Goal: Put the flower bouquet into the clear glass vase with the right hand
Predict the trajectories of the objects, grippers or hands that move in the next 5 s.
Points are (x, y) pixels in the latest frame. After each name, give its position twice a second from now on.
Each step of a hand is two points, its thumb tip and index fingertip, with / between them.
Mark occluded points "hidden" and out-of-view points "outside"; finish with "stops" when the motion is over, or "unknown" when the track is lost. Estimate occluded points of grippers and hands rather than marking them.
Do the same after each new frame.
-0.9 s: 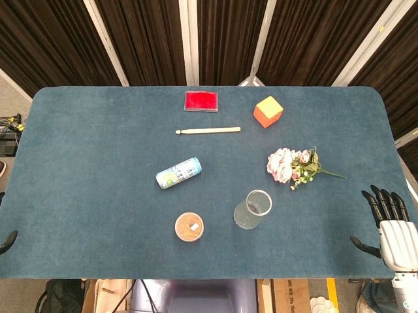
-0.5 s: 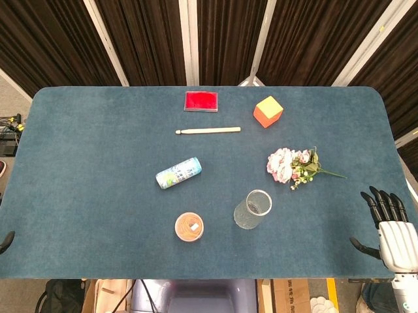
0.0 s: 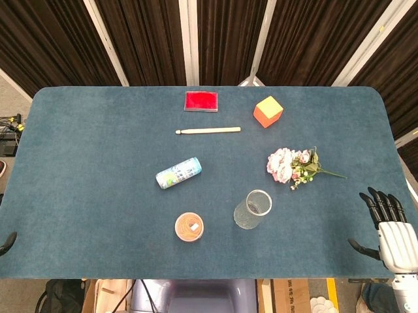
pink and white flower bouquet: (295, 166) (295, 166) (295, 166) (295, 166) (295, 166) (296, 167) (299, 162) (310, 140) (325, 122) (319, 130) (303, 141)
left robot hand: (15, 233)/(3, 194) (12, 231)/(1, 199) (12, 231)/(0, 198) (13, 230)/(0, 198) (15, 228)/(3, 192) (17, 226)/(4, 189) (19, 226)/(7, 189) (22, 227)/(11, 190) (24, 228)/(14, 190) (18, 225)/(3, 187) (16, 225)/(1, 187)
right robot hand: (349, 240)/(360, 194) (342, 222)/(352, 175) (324, 202)/(328, 156) (302, 186)/(303, 145) (287, 183)/(287, 146) (284, 179)/(284, 150) (288, 172)/(288, 143) (300, 148)/(311, 118) (317, 123)/(346, 100) (315, 127)/(351, 110) (301, 140)/(334, 127)

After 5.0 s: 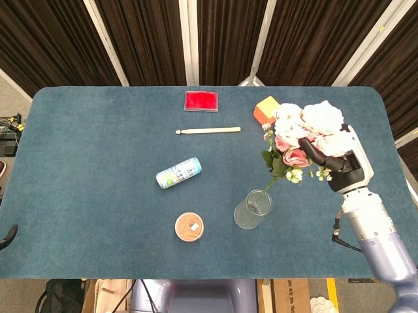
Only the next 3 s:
pink and white flower bouquet: (303, 141) (297, 147) (291, 160) (276, 179) (258, 193) (254, 199) (253, 200)
right robot hand: (301, 140)/(334, 127) (294, 147)/(325, 133) (289, 158)/(317, 145) (274, 179)/(300, 160) (274, 207)/(280, 154) (324, 206)/(334, 142) (352, 198)/(378, 133)

